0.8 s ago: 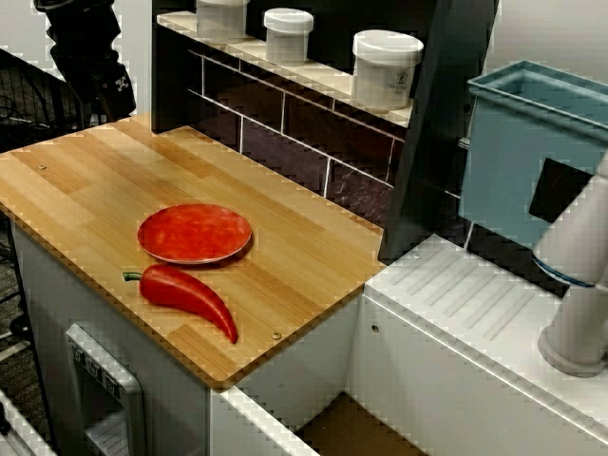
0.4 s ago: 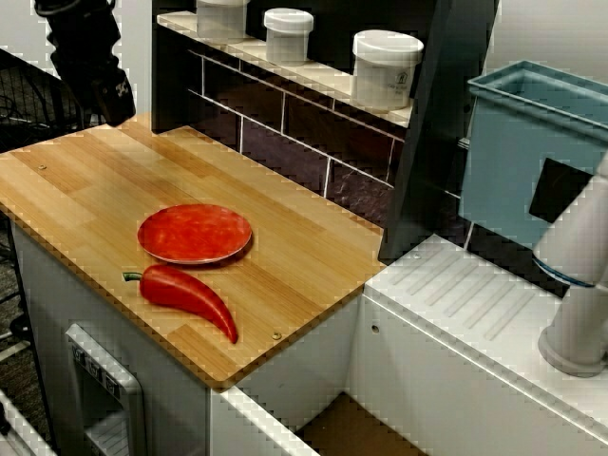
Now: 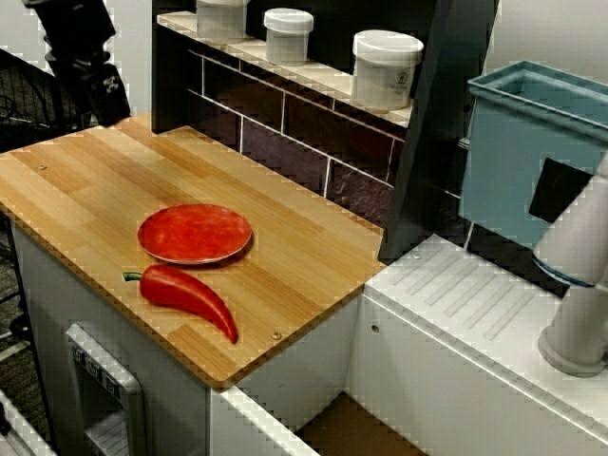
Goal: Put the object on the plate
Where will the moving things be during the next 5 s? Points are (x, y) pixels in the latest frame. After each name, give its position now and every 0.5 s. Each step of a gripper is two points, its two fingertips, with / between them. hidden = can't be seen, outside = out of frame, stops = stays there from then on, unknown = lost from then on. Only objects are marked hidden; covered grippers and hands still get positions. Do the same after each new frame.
red chili pepper: (185, 294) (185, 294) (185, 294) (185, 294) (187, 295) (190, 297) (193, 299) (200, 234) (213, 169) (214, 202) (204, 218)
black robot gripper: (116, 122)/(89, 106) (123, 179)/(118, 152) (143, 222)/(158, 190) (145, 258)/(164, 220) (154, 286)/(173, 246) (172, 303)/(187, 268) (191, 319)/(200, 290) (198, 250)/(199, 225) (213, 183)/(201, 164) (215, 216)/(205, 197) (205, 231)/(199, 211)

